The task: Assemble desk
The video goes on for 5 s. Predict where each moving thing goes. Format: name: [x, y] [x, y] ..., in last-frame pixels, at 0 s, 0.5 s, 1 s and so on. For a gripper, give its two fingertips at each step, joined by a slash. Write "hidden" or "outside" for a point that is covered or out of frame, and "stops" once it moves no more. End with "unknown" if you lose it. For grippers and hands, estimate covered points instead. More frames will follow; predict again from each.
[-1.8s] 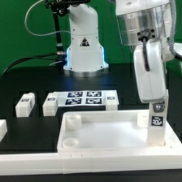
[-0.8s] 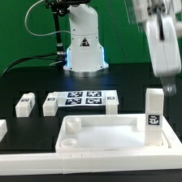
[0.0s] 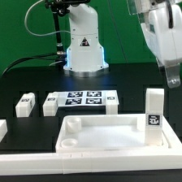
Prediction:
white desk leg: [111, 102] [111, 102] [111, 102] [111, 102] [111, 102] [111, 102] [111, 102] [111, 102] [111, 102] [110, 102] [107, 90]
gripper: [166, 76]/[174, 84] [154, 72]/[175, 76] [149, 82]/[180, 81] [133, 94]/[162, 92] [112, 101]/[140, 98] [101, 102]/[128, 99] [101, 104]/[127, 102] [101, 105]/[126, 103] [98, 105]/[122, 104] [104, 105]/[115, 104] [106, 96]/[117, 95]

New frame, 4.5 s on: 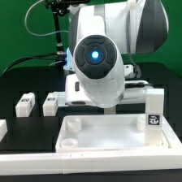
white desk leg: [110, 102] [107, 90] [104, 77] [101, 81] [89, 68] [82, 78] [75, 88] [72, 99] [69, 108] [65, 112] [67, 115]
gripper: [104, 105]/[115, 104] [106, 96]/[117, 95] [94, 77]/[106, 75] [90, 69]/[103, 67] [77, 58]/[91, 56] [68, 59]/[84, 57] [65, 65]/[81, 64] [59, 73]/[75, 72] [61, 87]/[76, 87] [57, 91]/[72, 91] [59, 94]/[74, 94]

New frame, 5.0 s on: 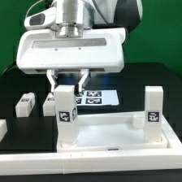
gripper: [59, 94]/[74, 94] [53, 94]/[80, 95] [49, 94]/[84, 95] [46, 91]/[81, 91] [46, 100]/[80, 99] [50, 99]/[84, 98] [54, 100]/[77, 99] [58, 100]/[71, 101] [62, 99]/[66, 103] [68, 99]/[67, 104] [69, 99]/[90, 105]

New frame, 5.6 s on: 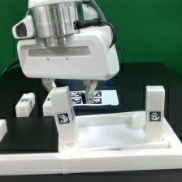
white desk leg: [65, 117] [65, 117] [67, 117] [69, 117] [70, 117] [69, 117] [68, 117] [67, 118] stops
gripper: [58, 100]/[85, 103] [50, 99]/[80, 99] [54, 98]/[77, 98] [55, 98]/[68, 98] [55, 98]/[68, 99] [58, 99]/[84, 101] [60, 100]/[84, 102] [67, 100]/[74, 103] [69, 100]/[70, 105] [59, 99]/[79, 101] [43, 102]/[77, 99]

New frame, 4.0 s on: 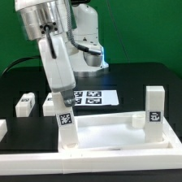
white desk leg: [66, 118] [66, 118] [66, 118] [66, 118] [67, 118] [68, 118] [68, 118] [69, 118] [69, 118] [70, 118] [71, 119]
gripper: [69, 100]/[70, 105] [59, 99]/[79, 101] [43, 102]/[77, 99] [54, 104]/[75, 102] [58, 103]/[71, 104] [63, 102]/[65, 106] [65, 101]/[67, 106] [55, 101]/[80, 105] [50, 106]/[85, 103] [59, 104]/[74, 105] [62, 104]/[70, 107]

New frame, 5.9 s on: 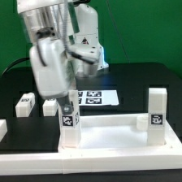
gripper: [72, 101]/[71, 112] [67, 102]/[82, 110] [54, 103]/[80, 106] [61, 103]/[72, 106] [62, 103]/[64, 108] [65, 102]/[61, 109] [66, 104]/[79, 111] [56, 106]/[84, 107] [53, 107]/[80, 107] [61, 106]/[72, 108] [67, 105]/[68, 110]

